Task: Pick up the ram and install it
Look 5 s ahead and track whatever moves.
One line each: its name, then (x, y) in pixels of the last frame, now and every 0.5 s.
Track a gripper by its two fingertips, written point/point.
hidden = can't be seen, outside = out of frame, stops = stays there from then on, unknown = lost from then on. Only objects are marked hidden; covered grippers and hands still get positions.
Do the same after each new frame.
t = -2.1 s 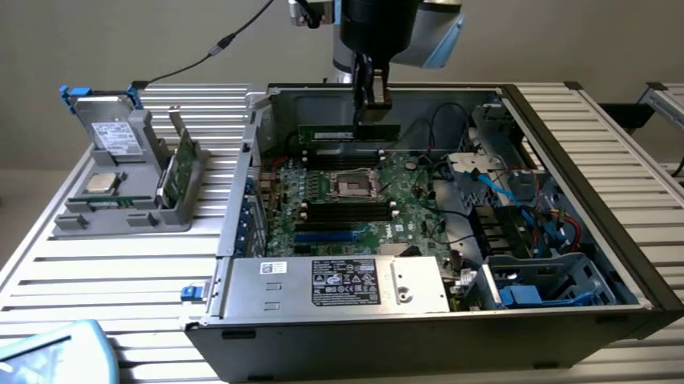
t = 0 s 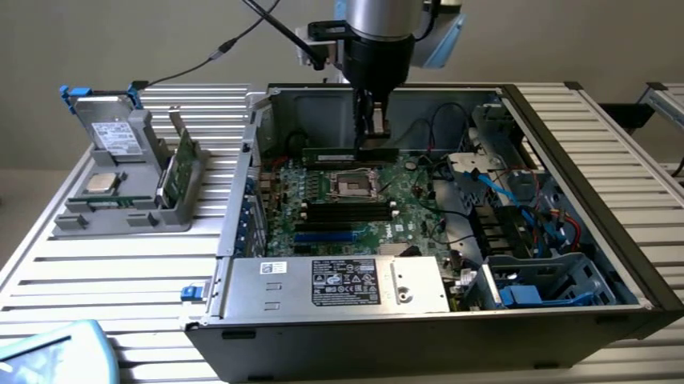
green RAM stick: (351, 157) (352, 161) (353, 166) (354, 170) (353, 174) (352, 178) (352, 183) (352, 188) (353, 192) stops
gripper: (361, 154)/(362, 156) (367, 159)/(368, 160) (367, 163)/(367, 165) (365, 168)/(365, 170) (363, 172)/(363, 174) (362, 177)/(362, 178) (362, 181)/(362, 183) (362, 185)/(362, 187) (363, 190)/(363, 192) stops

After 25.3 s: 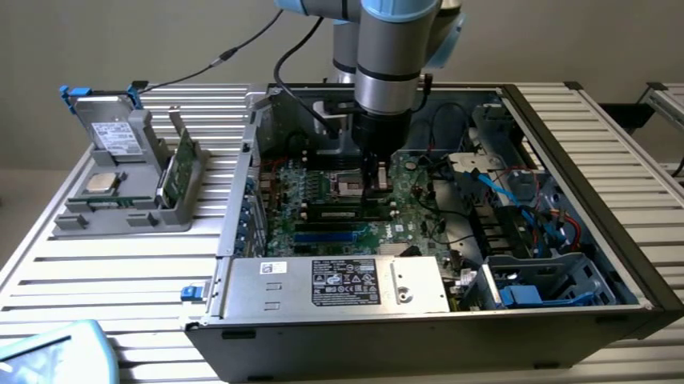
gripper: (368, 206)/(368, 206) (366, 206)/(366, 206) (365, 206)/(365, 206) (362, 206)/(362, 206) (360, 204)/(360, 205) (359, 203)/(359, 203) (353, 203)/(353, 203) (345, 203)/(345, 203) stops

